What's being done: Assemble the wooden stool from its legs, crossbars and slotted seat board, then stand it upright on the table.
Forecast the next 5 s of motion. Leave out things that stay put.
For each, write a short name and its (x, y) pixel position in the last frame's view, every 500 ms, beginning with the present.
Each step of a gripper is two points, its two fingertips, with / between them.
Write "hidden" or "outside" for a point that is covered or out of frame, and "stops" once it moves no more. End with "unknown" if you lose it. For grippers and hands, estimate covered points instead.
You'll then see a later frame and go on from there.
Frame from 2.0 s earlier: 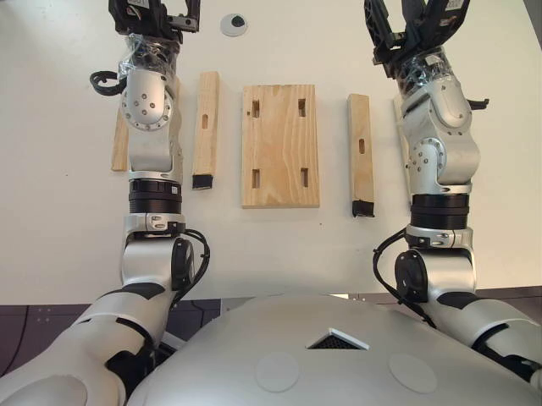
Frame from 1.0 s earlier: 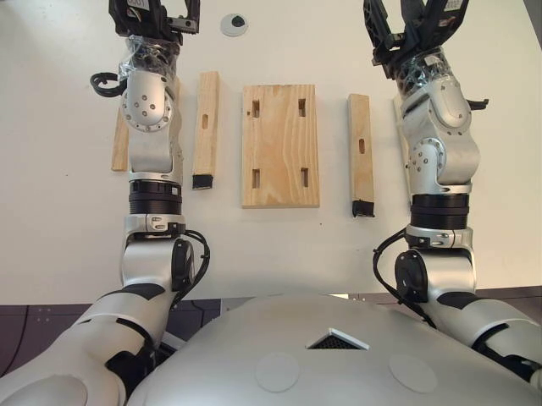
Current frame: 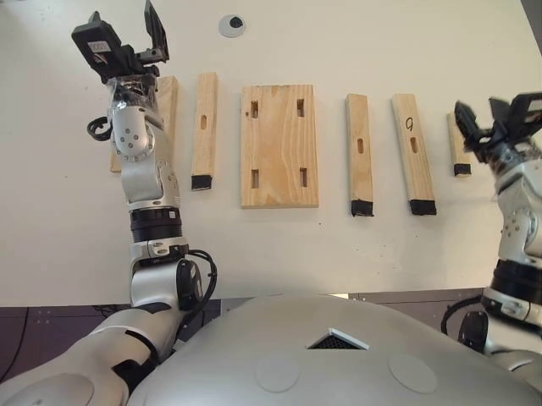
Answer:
wooden crossbar with black tip: (459, 145) (459, 145) (451, 76) (433, 22) (379, 29) (325, 35) (260, 47) (174, 78) (171, 91) (173, 92) (176, 92)
left gripper: (96, 12)/(148, 0) (93, 30)/(143, 16) (178, 21)/(217, 13) (246, 13)/(277, 9) (251, 9)/(278, 6) (255, 4)/(278, 3) (237, 8)/(257, 7) (152, 44)/(168, 41) (151, 59)/(162, 57) (153, 61)/(164, 57) (154, 62)/(166, 58)
right gripper: (457, 102)/(491, 98) (445, 160)/(473, 160) (430, 71)/(453, 71) (411, 6)/(429, 4) (371, 38)/(390, 26) (331, 70)/(352, 48) (303, 95)/(326, 65) (320, 94)/(343, 65) (320, 102)/(342, 74) (318, 109)/(339, 81) (317, 116)/(336, 89)

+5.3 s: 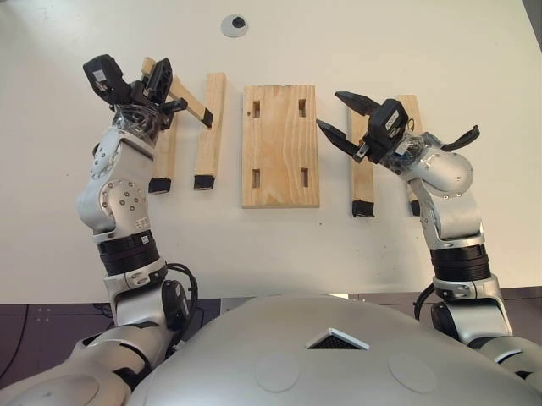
wooden leg with black tip: (210, 130) (209, 131) (208, 131) (207, 130) (207, 129) (200, 109) (243, 43) (291, 11) (307, 12) (318, 15) (344, 40)
wooden crossbar with black tip: (178, 92) (183, 95) (188, 97) (188, 98) (186, 97) (189, 65) hidden hidden hidden hidden hidden
left gripper: (155, 63)/(168, 58) (161, 71)/(178, 65) (168, 79)/(189, 72) (180, 106)/(203, 107) (187, 140)/(212, 151) (179, 122)/(204, 132) (221, 48)/(238, 49) (263, 16)/(277, 10) (271, 24)/(285, 20) (268, 48)/(280, 46) (225, 64)/(234, 62)
right gripper: (316, 120)/(335, 93) (315, 122)/(333, 95) (313, 124)/(331, 97) (315, 123)/(334, 96) (318, 121)/(338, 94) (335, 99)/(358, 75) (355, 34)/(372, 25) (338, 0)/(364, 0) (327, 0)/(355, 0) (333, 0)/(352, 0) (341, 33)/(353, 25)

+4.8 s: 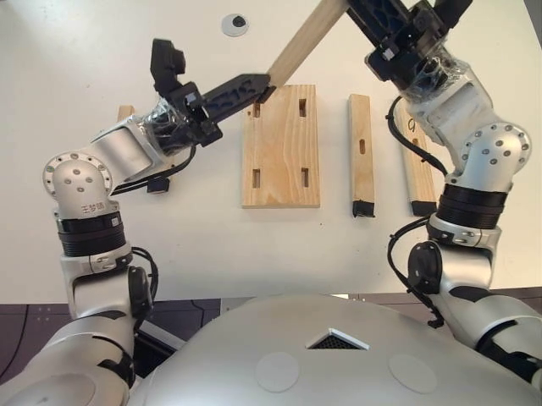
wooden leg with black tip: (325, 19) (373, 72) (366, 96) (380, 133) (343, 134) (344, 136) stops
wooden leg marked 9: (414, 154) (414, 154) (414, 154) (414, 154) (414, 154) (414, 154) (414, 154) (415, 152) (404, 123) (341, 32) (293, 39)
wooden crossbar with black tip: hidden (302, 57) (296, 94) (302, 136) (273, 157) stops
left gripper: (260, 78)/(271, 76) (173, 43)/(180, 40) (172, 46)/(178, 42) (179, 52)/(185, 49) (185, 63)/(192, 59) (178, 65)/(184, 62) (170, 68)/(175, 64) (166, 73)/(172, 69) (179, 66)/(188, 67) (241, 33)/(258, 52) (287, 13)/(295, 31)
right gripper: (339, 0)/(352, 0) (344, 82)/(353, 63) (331, 119)/(340, 96) (340, 162)/(342, 133) (314, 171)/(310, 142) (350, 163)/(359, 136) (386, 155)/(408, 130) (402, 162)/(431, 147) (397, 144)/(421, 131) (332, 59)/(351, 34) (295, 75)/(308, 46)

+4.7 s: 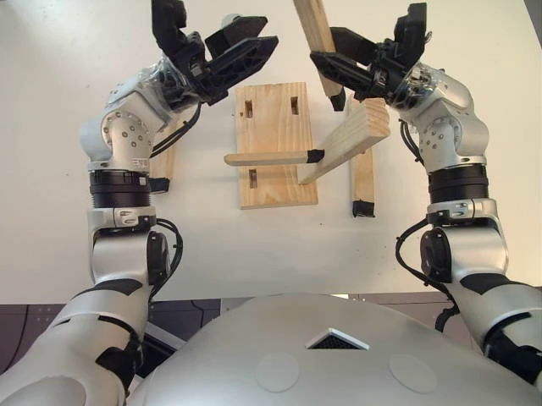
slotted wooden seat board: (274, 145) (274, 145) (274, 145) (274, 145) (274, 145) (275, 141) (275, 136) (276, 135) (278, 132) (279, 131) (283, 130)
wooden leg with black tip: (346, 140) (346, 140) (346, 140) (346, 140) (346, 140) (346, 132) (347, 121) (347, 120) (348, 116) (351, 114) (356, 114)
wooden leg marked 9: (318, 31) (276, 44) (275, 37) (225, 51) (191, 85) (183, 110) (177, 124) (188, 122) (202, 108) (213, 108) (223, 108)
wooden crossbar with black tip: (274, 157) (274, 157) (274, 157) (274, 157) (274, 157) (275, 151) (277, 143) (277, 141) (278, 131) (281, 130) (287, 130)
left gripper: (268, 19)/(279, 38) (300, 9)/(306, 26) (287, 3)/(296, 12) (240, 29)/(247, 37) (218, 79)/(222, 91) (217, 107)/(221, 126) (215, 120)/(220, 145) (228, 122)/(232, 152) (238, 113)/(242, 141) (247, 116)/(250, 143) (255, 117)/(257, 145)
right gripper: (310, 55)/(326, 29) (285, 88)/(296, 58) (286, 81)/(295, 53) (334, 42)/(343, 22) (369, 27)/(381, 11) (369, 39)/(383, 23) (365, 50)/(380, 34) (362, 62)/(378, 46) (355, 69)/(371, 53) (355, 72)/(372, 55) (355, 79)/(373, 60)

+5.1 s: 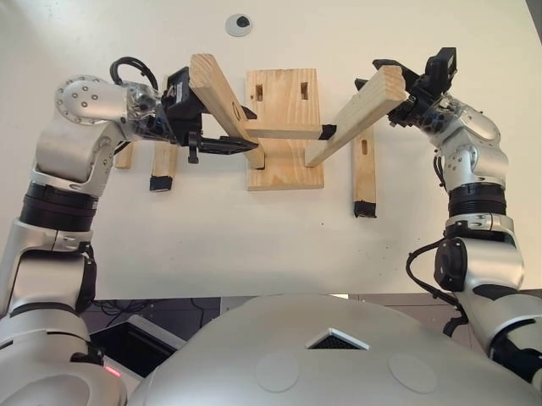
slotted wooden seat board: (284, 129) (279, 117) (278, 118) (287, 137) (300, 162) (295, 168) (274, 147) (268, 140) (248, 149) (256, 152) (276, 143)
wooden leg with black tip: (357, 114) (353, 89) (329, 90) (309, 141) (300, 213) (291, 221) (218, 154) (189, 129) (151, 129) (183, 48) (218, 39)
wooden leg marked 9: (225, 108) (222, 94) (202, 91) (193, 105) (199, 125) (191, 132) (194, 56) (198, 41) (188, 44) (289, 42) (318, 36)
wooden leg with black tip: (361, 155) (361, 155) (361, 155) (364, 159) (368, 167) stops
wooden crossbar with black tip: (289, 130) (286, 112) (267, 111) (257, 138) (258, 175) (249, 182) (213, 111) (205, 90) (183, 91) (240, 59) (270, 47)
left gripper: (257, 118)/(258, 145) (226, 140)/(233, 164) (220, 145)/(228, 170) (216, 162)/(220, 189) (202, 195)/(200, 224) (262, 204)/(258, 233) (217, 144)/(218, 172) (185, 133)/(191, 166) (212, 184)/(210, 211) (216, 156)/(219, 184) (224, 144)/(229, 173)
right gripper: (355, 80)/(373, 62) (371, 69)/(390, 47) (334, 104)/(349, 75) (318, 109)/(335, 78) (340, 74)/(365, 45) (326, 111)/(341, 79) (325, 176)/(328, 144) (352, 68)/(377, 40) (308, 112)/(320, 81) (296, 178)/(295, 148) (332, 135)/(343, 97)

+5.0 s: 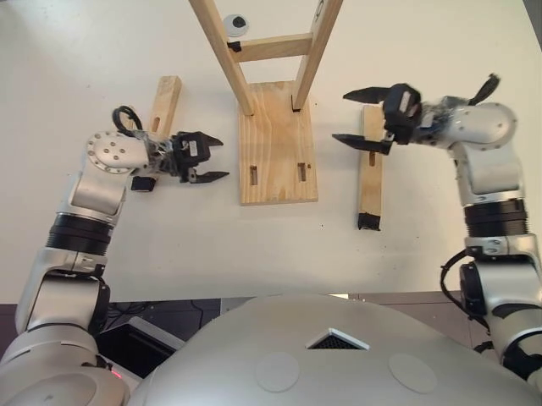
plain wooden crossbar: (123, 139) (123, 139) (123, 139) (113, 114) hidden hidden hidden hidden (419, 97) (405, 125) (406, 132)
left gripper: (224, 144)/(229, 173) (99, 90)/(130, 104) (113, 147)/(138, 152) (101, 130)/(120, 132) (199, 0)/(233, 0) (235, 0)/(269, 0) (240, 0)/(289, 0) (201, 0)/(261, 0) (162, 0)/(222, 0) (171, 0)/(232, 0) (157, 0)/(218, 0)
right gripper: (332, 135)/(343, 97) (368, 113)/(390, 77) (360, 129)/(379, 95) (372, 107)/(396, 72) outside outside outside outside (431, 64)/(448, 67) (414, 95)/(430, 98) (413, 103)/(430, 106)

